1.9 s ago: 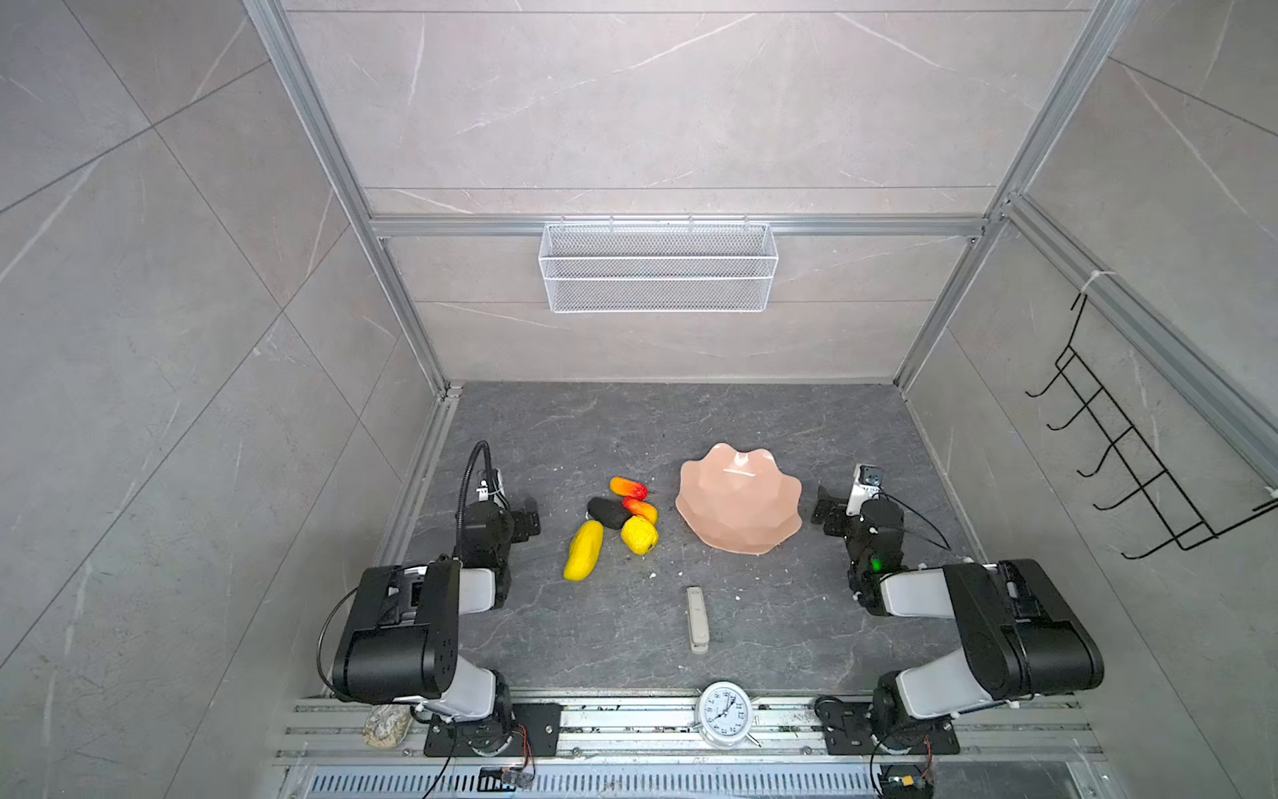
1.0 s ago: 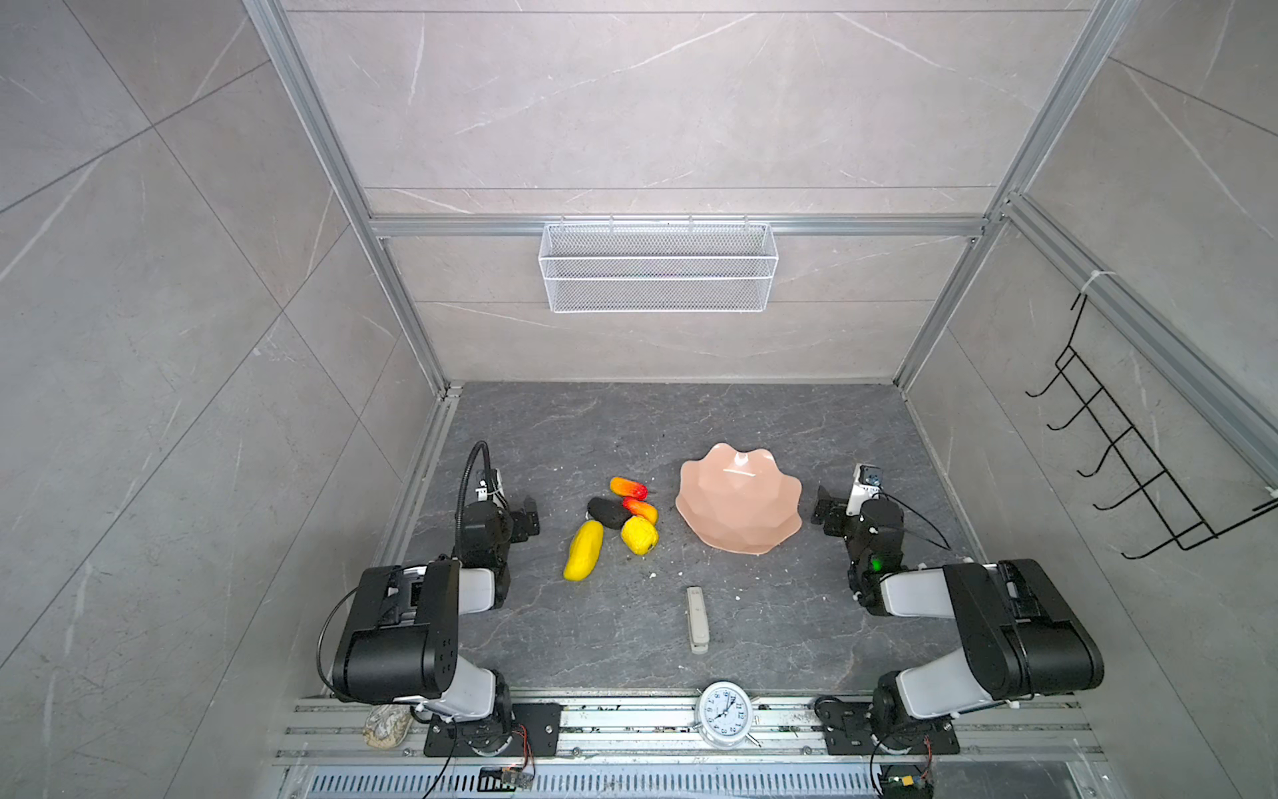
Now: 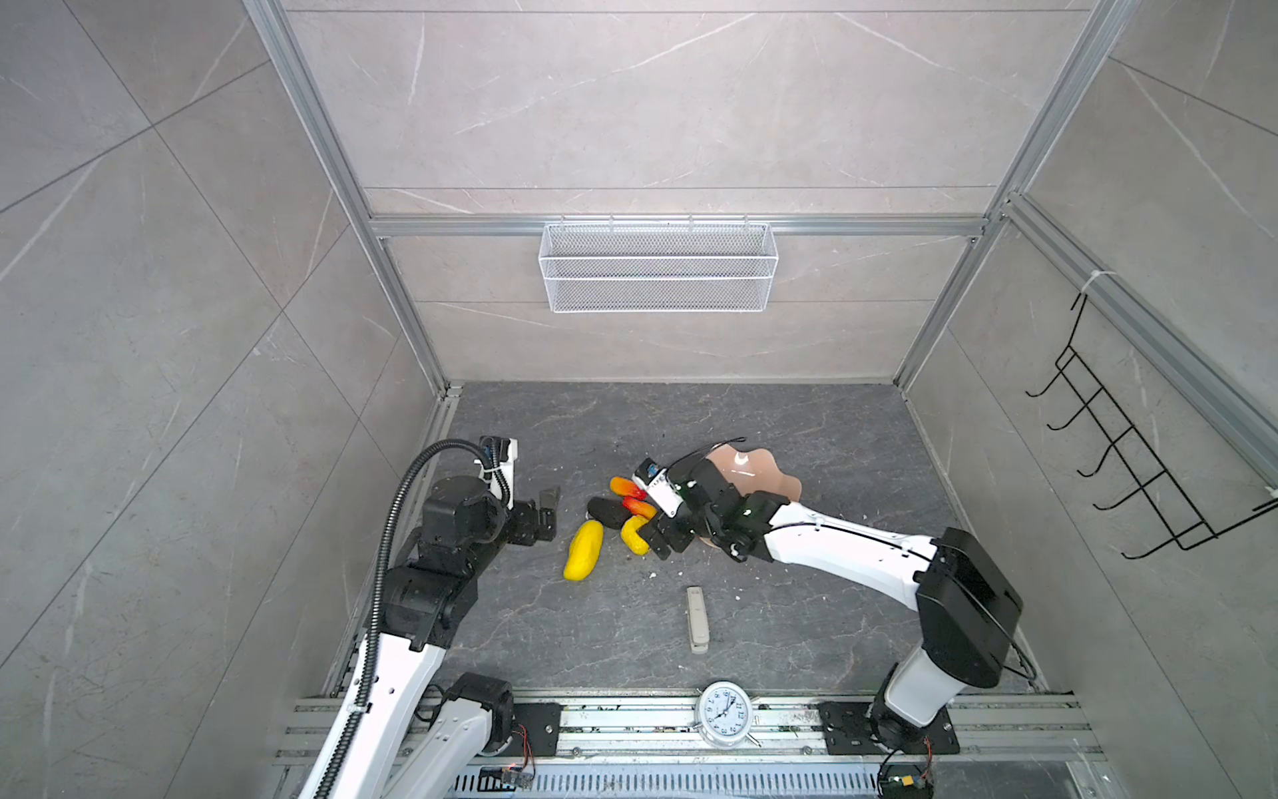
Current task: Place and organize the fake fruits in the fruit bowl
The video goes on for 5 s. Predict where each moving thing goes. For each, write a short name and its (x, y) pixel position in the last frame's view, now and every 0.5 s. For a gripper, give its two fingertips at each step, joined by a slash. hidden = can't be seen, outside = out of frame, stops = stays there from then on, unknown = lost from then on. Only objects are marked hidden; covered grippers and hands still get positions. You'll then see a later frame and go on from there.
round yellow lemon: (639, 535) hidden hidden (642, 531) (683, 480) (713, 493) hidden (723, 491) hidden (723, 491) (723, 491)
left gripper: (553, 489)/(551, 507) (558, 515)/(555, 533) (560, 533)/(557, 551) stops
right gripper: (661, 555)/(641, 531) (649, 558)/(628, 535) (642, 557)/(621, 536) (646, 549)/(628, 529) (689, 501)/(675, 480) (711, 509)/(703, 486) (715, 508)/(709, 484) (713, 502)/(706, 474) (662, 523)/(646, 496) (601, 571)/(579, 547) (585, 569)/(567, 541)

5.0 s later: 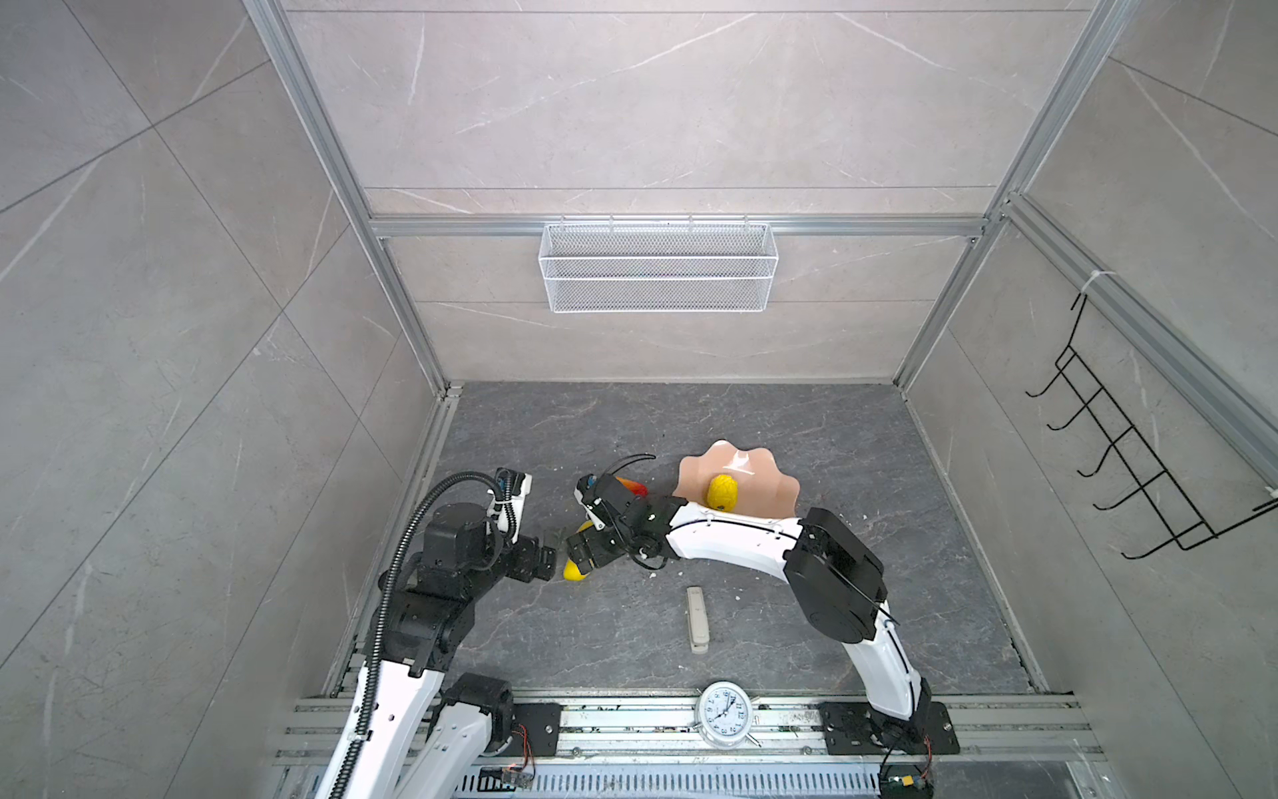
long yellow fruit: (583, 551) (580, 546) (582, 544) (671, 476) (735, 474) (757, 483) (753, 493) stops
right gripper: (585, 569)/(567, 541) (580, 568)/(569, 545) (593, 567)/(581, 544) (682, 505)/(670, 483) (740, 500)/(733, 476) (759, 505)/(755, 481) (751, 509)/(747, 485) (751, 498)/(747, 467) (703, 518)/(688, 489) (656, 519)/(635, 492) (629, 505)/(611, 483)

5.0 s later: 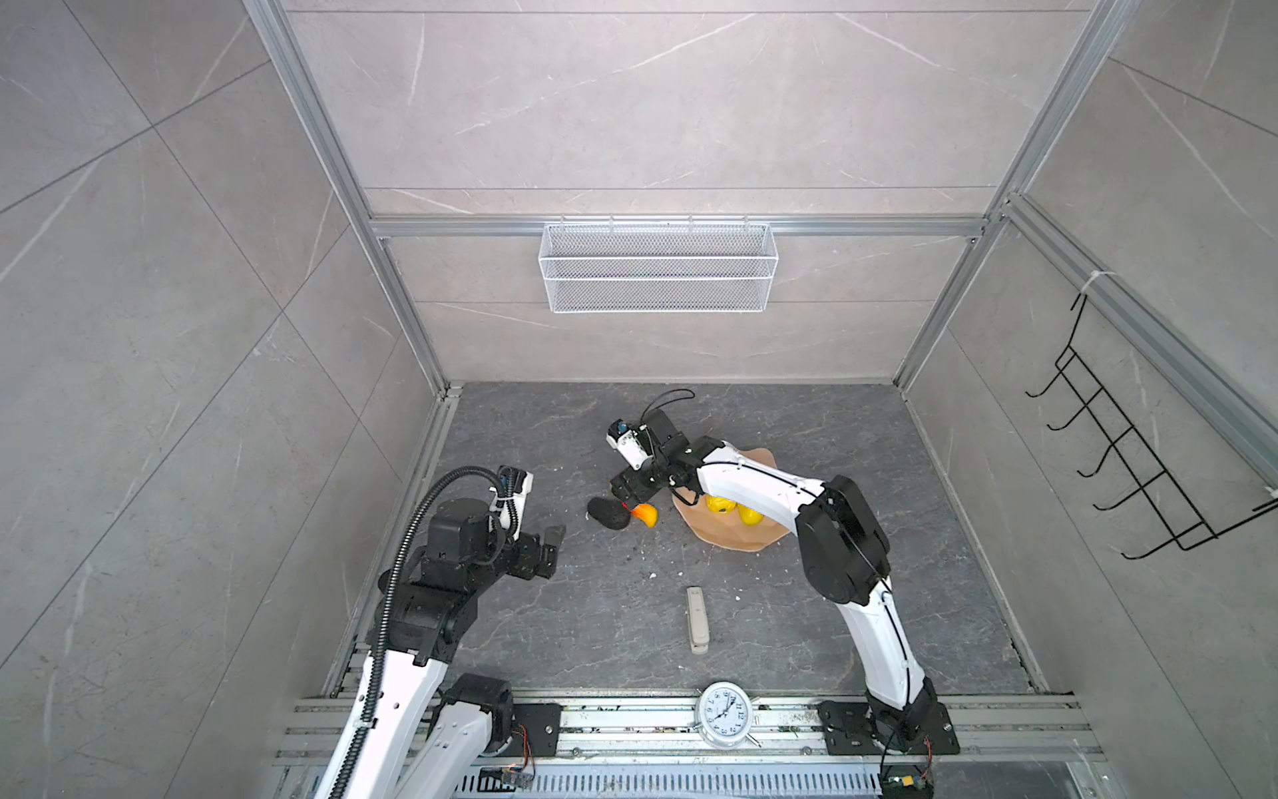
small red-orange mango: hidden hidden hidden (705, 431) (737, 443) (733, 459) (733, 469) hidden (731, 469) stops
right gripper: (629, 505)/(611, 483) (629, 504)/(610, 482) (632, 500)/(615, 480) (689, 464)/(674, 446) (739, 459)/(725, 443) (733, 471)/(719, 455) (733, 477)/(715, 455) (668, 515)/(645, 492) (624, 533)/(601, 510) stops

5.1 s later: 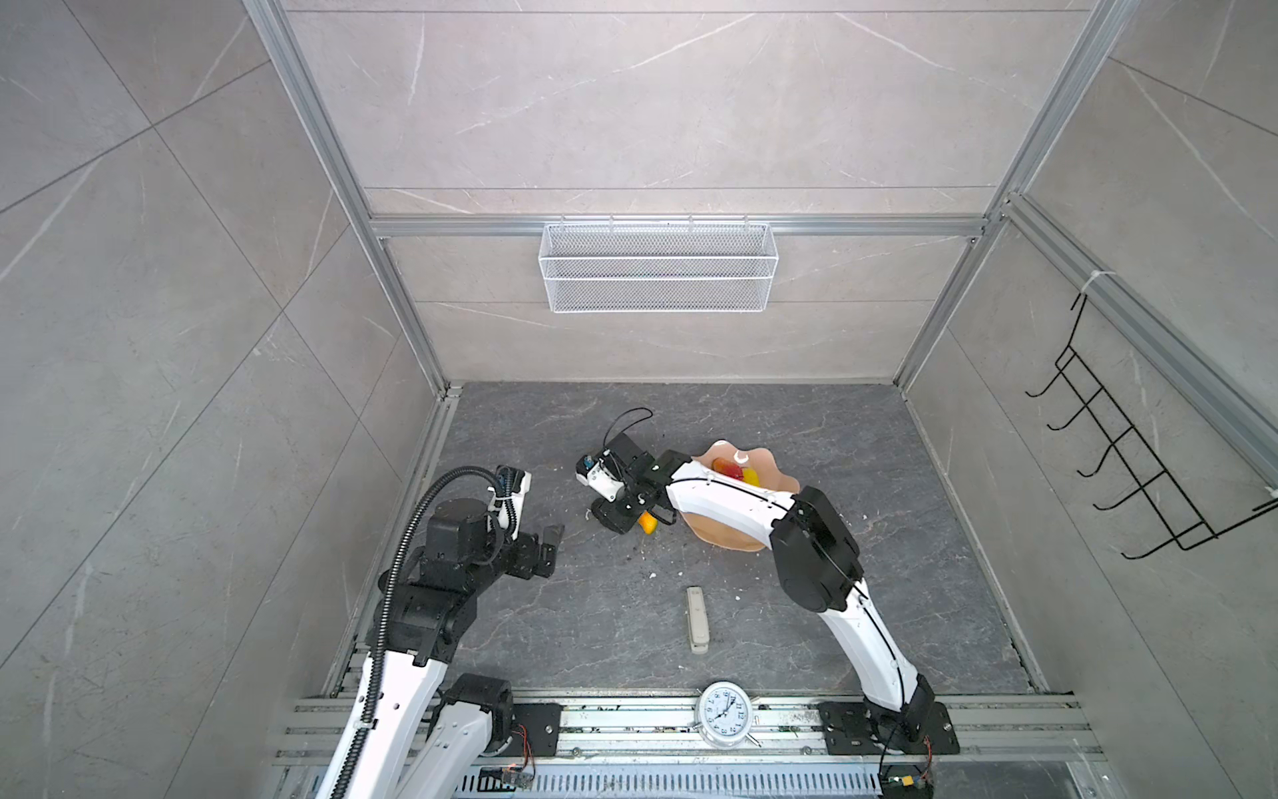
dark avocado: (611, 513) (675, 471) (691, 489) (694, 496) (699, 501) hidden (701, 501) (701, 501) hidden hidden hidden
right gripper: (617, 529)/(597, 509) (683, 493)/(667, 471) (695, 507)/(681, 487) (696, 512)/(680, 490) (693, 515)/(676, 490) (658, 538)/(637, 511) (628, 567)/(604, 541) (623, 565)/(601, 543) (625, 529)/(605, 505) (633, 533)/(613, 511) (653, 543)/(635, 525)

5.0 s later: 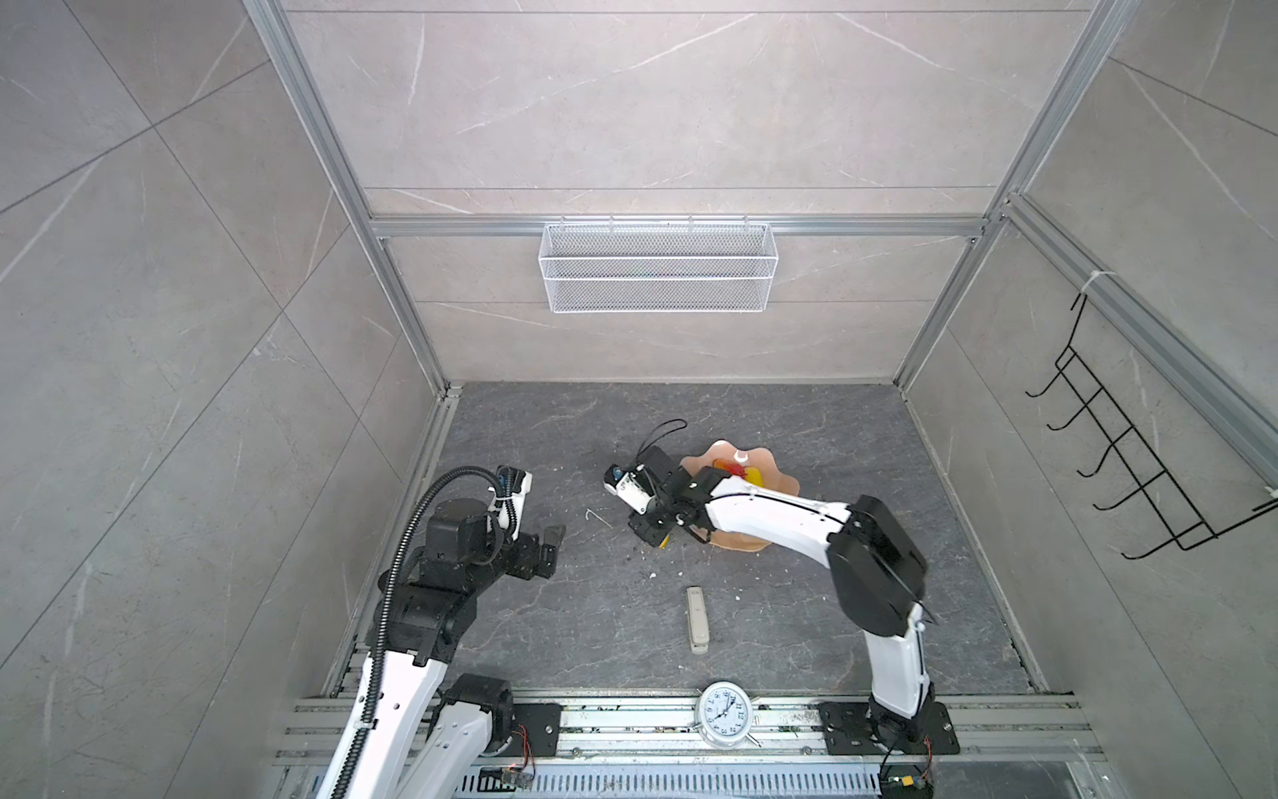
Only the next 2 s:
small red-orange mango: (655, 531) hidden hidden (741, 525) (741, 525)
left gripper: (561, 527)/(557, 545) (561, 527)/(557, 545) (561, 527)/(557, 545) (556, 520)/(553, 537) (545, 507)/(545, 521)
right gripper: (653, 543)/(635, 525) (735, 543)/(715, 527) (747, 544)/(725, 527) (768, 538)/(753, 517) (807, 531)/(809, 509)

